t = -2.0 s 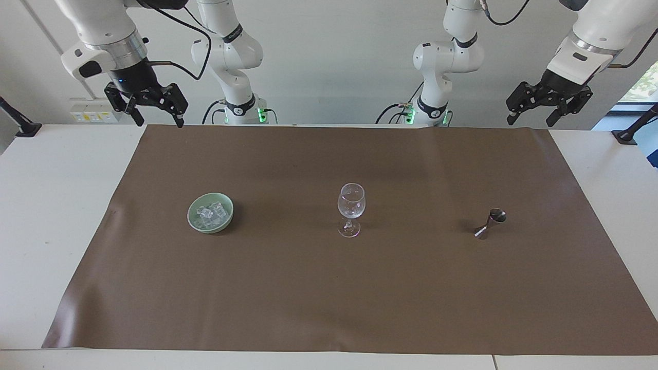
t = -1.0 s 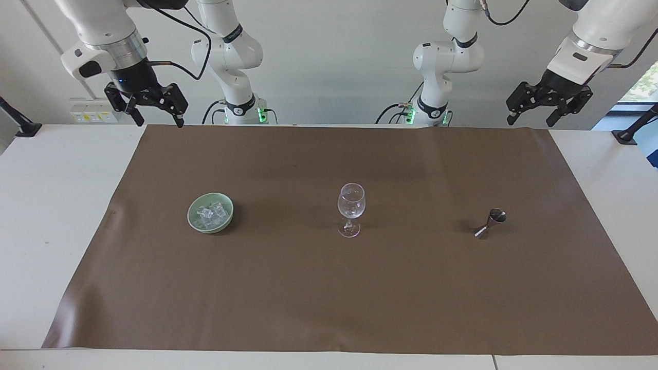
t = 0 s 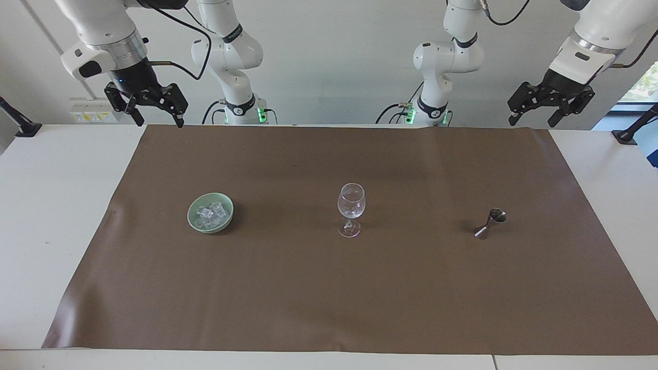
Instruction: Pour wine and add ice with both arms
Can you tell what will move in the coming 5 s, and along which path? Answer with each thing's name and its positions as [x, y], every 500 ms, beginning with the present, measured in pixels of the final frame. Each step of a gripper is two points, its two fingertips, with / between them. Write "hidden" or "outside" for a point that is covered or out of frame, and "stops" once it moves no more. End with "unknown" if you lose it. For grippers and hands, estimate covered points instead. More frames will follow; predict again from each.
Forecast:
robot's left gripper: [514, 123]/[550, 124] [514, 123]/[551, 124] [514, 123]/[551, 124] [514, 123]/[550, 124] [514, 127]/[551, 128] [521, 157]/[555, 156] [533, 185]/[563, 180] [532, 204]/[547, 193] [544, 225]/[540, 207] [554, 230]/[537, 208] [547, 233]/[527, 208]

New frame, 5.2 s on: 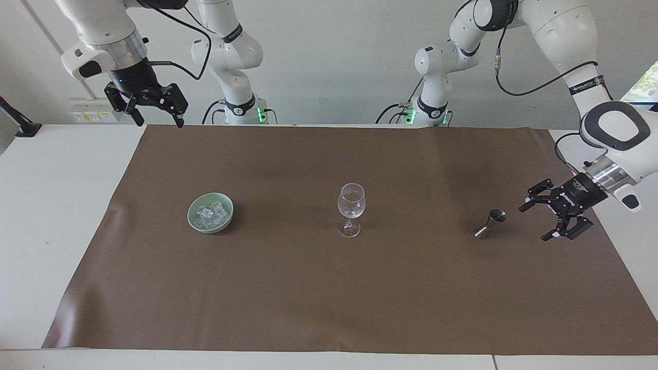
robot's left gripper: [544, 238]/[523, 212] [557, 239]/[532, 213] [554, 246]/[529, 219] [549, 246]/[525, 218] [547, 243]/[527, 216] [538, 244]/[521, 217] [518, 241]/[503, 216] [508, 239]/[493, 214] [501, 236]/[486, 214] stops

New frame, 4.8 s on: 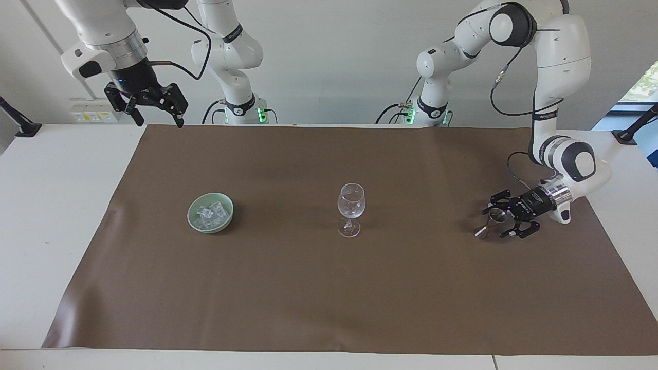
metal jigger: [490, 223] [490, 223] [490, 223] [490, 223] [490, 223] [492, 223] [495, 224] [495, 224] [487, 224] [480, 222] [472, 218]
robot's left gripper: [502, 236]/[485, 215] [501, 238]/[483, 217] [497, 237]/[479, 217] [497, 237]/[480, 218] [495, 236]/[481, 221] [491, 232]/[487, 227] [494, 232]/[489, 227] [494, 232]/[489, 227] [485, 234]/[480, 228] [478, 231]/[473, 225] [474, 228]/[468, 222]

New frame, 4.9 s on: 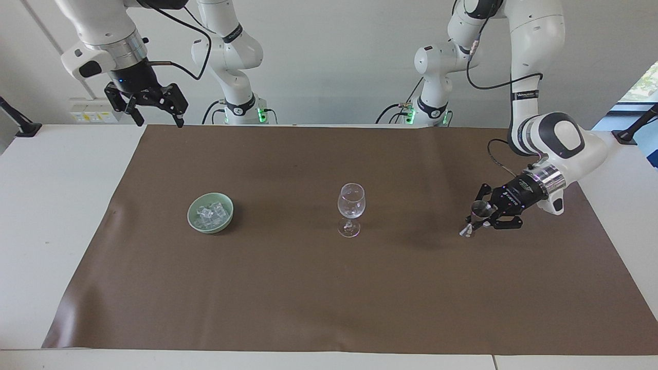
metal jigger: [475, 218] [446, 219] [417, 215] [393, 209] [385, 205] [381, 201] [376, 198] stops
robot's left gripper: [475, 228]/[469, 222] [446, 229]/[441, 223] [415, 225]/[411, 220] [393, 219]/[389, 214] [381, 215]/[377, 211] [384, 211]/[380, 206] [376, 206]/[374, 203] stops

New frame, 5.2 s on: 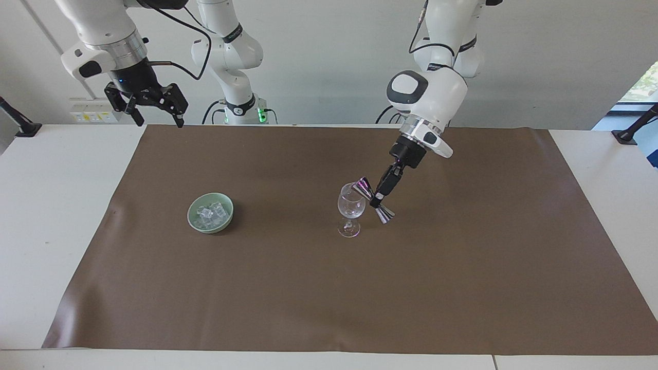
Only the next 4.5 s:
metal jigger: [373, 200] [375, 201] [376, 202] [376, 202] [374, 202] [372, 200] [370, 199] [372, 201] [383, 207] [402, 216]
robot's left gripper: [374, 207]/[373, 206] [377, 207]/[377, 207] [378, 209]/[379, 209] [377, 208]/[379, 209] [373, 207]/[376, 208] [371, 205]/[375, 207] [369, 204]/[373, 206] [370, 205]/[374, 207] [377, 211]/[380, 213] [401, 223]/[402, 223]

